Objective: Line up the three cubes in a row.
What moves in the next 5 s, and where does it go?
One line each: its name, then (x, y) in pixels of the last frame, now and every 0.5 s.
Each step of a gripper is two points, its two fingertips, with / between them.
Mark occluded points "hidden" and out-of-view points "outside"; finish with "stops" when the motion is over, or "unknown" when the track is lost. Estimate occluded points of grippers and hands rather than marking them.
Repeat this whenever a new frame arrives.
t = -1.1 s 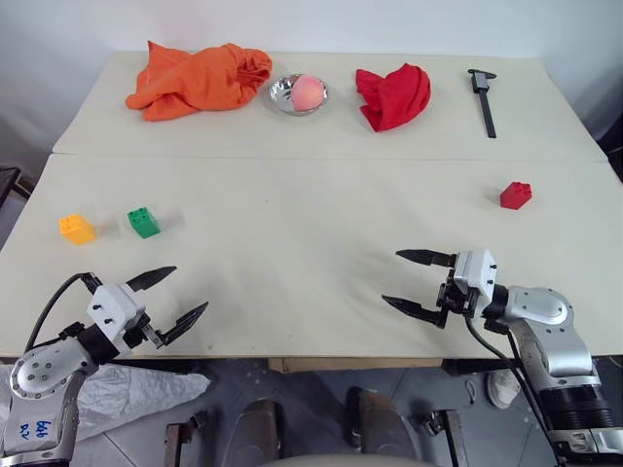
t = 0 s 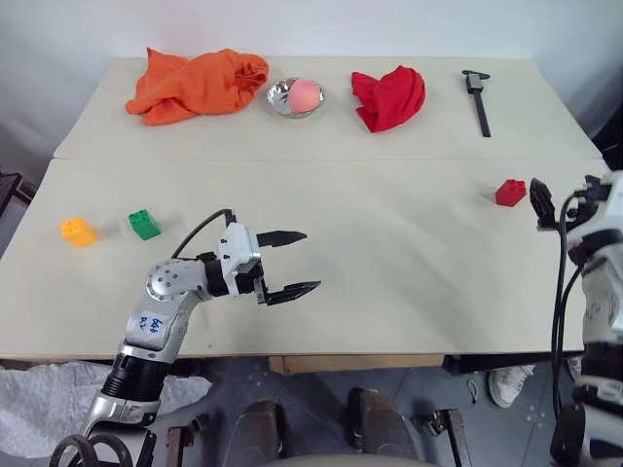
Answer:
red toy block: (510, 193) (514, 194) (486, 185) (417, 206) (350, 243) (355, 244) (359, 245) (359, 245) (360, 245) stops
green toy block: (144, 225) (146, 224) (141, 226) (138, 227) (138, 227) (143, 225) (150, 221) (149, 221) (150, 220) (178, 219) (275, 234)
yellow toy block: (79, 232) (80, 231) (75, 233) (71, 235) (71, 235) (76, 232) (84, 227) (83, 228) (84, 227) (87, 225) (90, 223)
left gripper: (308, 235)/(321, 282) (304, 237)/(320, 283) (295, 236)/(311, 280) (268, 244)/(287, 287) (213, 258)/(239, 295) (102, 274)/(154, 286) (90, 272)/(142, 267) (121, 208)/(160, 204) (138, 214)/(160, 209) (168, 214)/(186, 215) (274, 220)/(280, 242)
right gripper: (587, 177)/(533, 178) (536, 188)/(503, 195) (495, 183)/(476, 192) (426, 201)/(414, 216) (362, 225)/(360, 251) (386, 204)/(381, 249) (387, 228)/(381, 273) (391, 236)/(385, 277) (391, 236)/(381, 276) (399, 235)/(388, 275) (434, 242)/(420, 283)

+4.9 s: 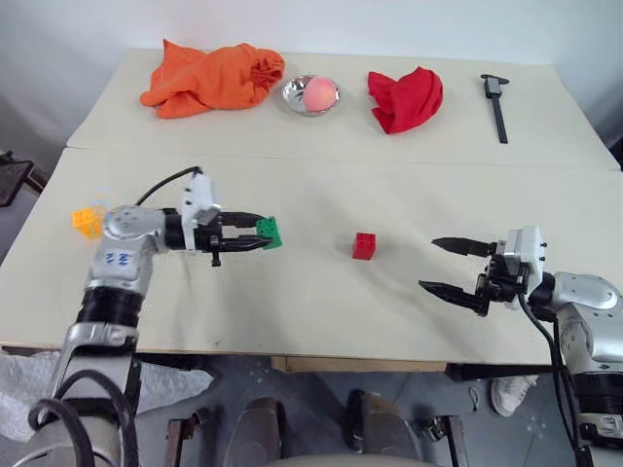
green toy block: (269, 233) (302, 241) (306, 240) (303, 240) stops
yellow toy block: (90, 223) (91, 222) (84, 225) (82, 227) (81, 227) (81, 227) (78, 229) (85, 227) (198, 250) (251, 242) (248, 241)
left gripper: (267, 218)/(274, 240) (304, 230)/(306, 248) (309, 209)/(310, 245) (215, 209)/(230, 233) (116, 221)/(147, 230) (18, 233)/(64, 228) (56, 231)/(102, 225) (70, 231)/(94, 223) (192, 239)/(203, 259) (249, 230)/(252, 254) (249, 225)/(251, 261)
right gripper: (431, 241)/(419, 282) (446, 247)/(427, 288) (441, 257)/(425, 299) (413, 252)/(401, 297) (388, 245)/(379, 292) (362, 237)/(356, 287) (360, 238)/(352, 289) (362, 243)/(354, 293) (386, 244)/(378, 291) (405, 247)/(393, 291) (406, 249)/(392, 294)

